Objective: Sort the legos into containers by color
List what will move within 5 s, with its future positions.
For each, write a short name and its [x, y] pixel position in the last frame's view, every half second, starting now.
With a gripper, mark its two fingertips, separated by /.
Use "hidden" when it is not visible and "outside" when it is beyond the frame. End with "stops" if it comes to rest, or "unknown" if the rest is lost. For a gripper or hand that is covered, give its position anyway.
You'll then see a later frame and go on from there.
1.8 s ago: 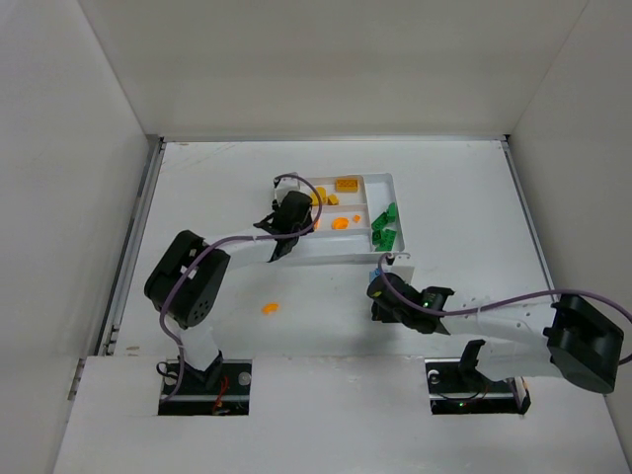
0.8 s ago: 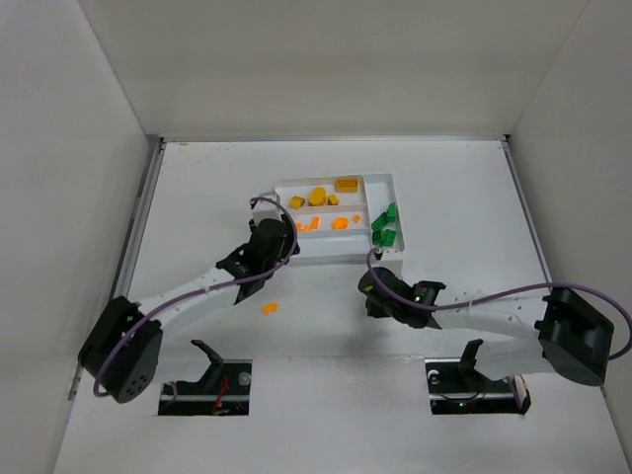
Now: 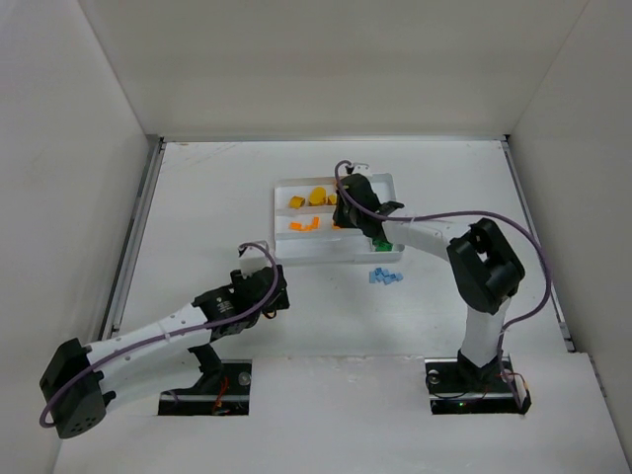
small light blue lego: [379, 277] [379, 277] [379, 277] [379, 277] [379, 277] [379, 277] [379, 277] [379, 277] [378, 278] [371, 282] [363, 285]
robot's left gripper: [260, 294]/[283, 292] [254, 308]/[279, 305] [261, 312]/[282, 309] [266, 306]/[282, 304] [276, 291]/[292, 289] [298, 229]/[312, 225] [296, 223]/[310, 220] [297, 222]/[314, 218] [310, 237]/[326, 236] [310, 279]/[325, 280] [333, 293]/[346, 297]
robot's right gripper: [336, 216]/[340, 216] [331, 213]/[343, 213] [329, 224]/[342, 224] [339, 239]/[352, 239] [361, 246]/[374, 247] [382, 263]/[387, 264] [387, 274]/[402, 278] [391, 265]/[406, 269] [388, 270]/[399, 273] [355, 288]/[366, 289] [373, 288]/[377, 289]

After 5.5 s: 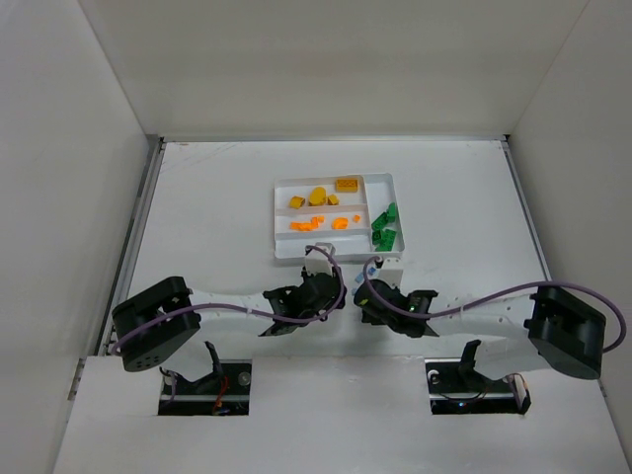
robot's left gripper: [333, 287]/[346, 288] [346, 299]/[356, 301] [357, 297]/[367, 299] [360, 293]/[369, 295] [351, 297]/[357, 299] [329, 269]/[335, 270] [311, 249]/[317, 249] [315, 243]/[321, 243] [311, 241]/[323, 241] [323, 270]/[334, 272] [334, 291]/[347, 294]
robot's right gripper: [363, 309]/[374, 309] [369, 298]/[374, 298] [377, 291]/[382, 292] [382, 291]/[386, 292] [382, 288]/[386, 289] [362, 243]/[367, 244] [355, 238]/[366, 239] [362, 290]/[379, 289] [366, 292]/[377, 292] [368, 283]/[372, 283] [349, 239]/[354, 239]

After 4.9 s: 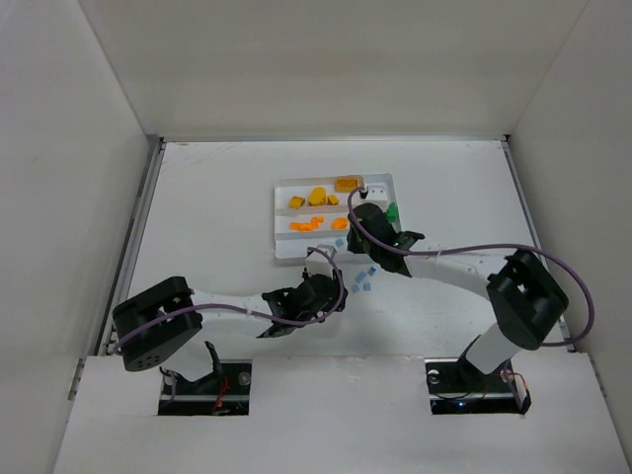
small light blue lego: [355, 288] hidden hidden hidden hidden hidden hidden hidden [311, 250] stops
robot's left gripper: [334, 288]/[347, 291] [345, 291]/[358, 293] [355, 284]/[365, 286] [353, 287]/[359, 288] [324, 246]/[330, 246] [305, 242]/[313, 242] [306, 240]/[319, 240] [330, 269]/[342, 271] [341, 283]/[352, 286] [355, 279]/[365, 283] [355, 273]/[365, 277]
robot's right gripper: [350, 237]/[354, 237] [347, 237]/[361, 237] [368, 251]/[381, 252] [374, 256]/[388, 258] [365, 273]/[379, 274] [362, 285]/[373, 285] [369, 284]/[374, 284] [353, 238]/[358, 238] [352, 236]/[364, 237] [373, 258]/[384, 260] [382, 259]/[393, 261]

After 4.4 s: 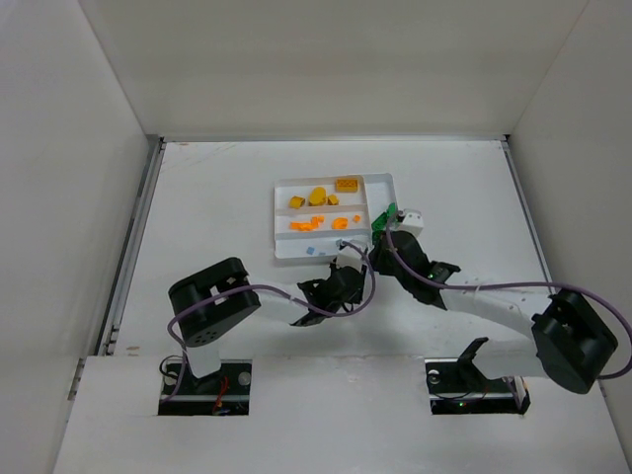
small light blue lego: hidden hidden hidden hidden [372, 270] hidden hidden hidden hidden hidden [357, 242]
robot's left gripper: [354, 280]/[363, 283] [356, 274]/[366, 277] [356, 271]/[366, 276] [360, 273]/[365, 275] [337, 271]/[342, 272] [309, 245]/[314, 245] [298, 247]/[318, 247] [267, 249]/[301, 243] [238, 260]/[269, 246] [230, 272]/[260, 255] [231, 276]/[261, 259]
robot's right gripper: [370, 254]/[382, 255] [382, 259]/[393, 261] [382, 262]/[393, 264] [383, 264]/[394, 266] [375, 271]/[389, 273] [369, 269]/[382, 270] [370, 270]/[375, 270] [361, 253]/[365, 253] [343, 243]/[358, 243] [383, 251]/[413, 258] [423, 254]/[449, 272]

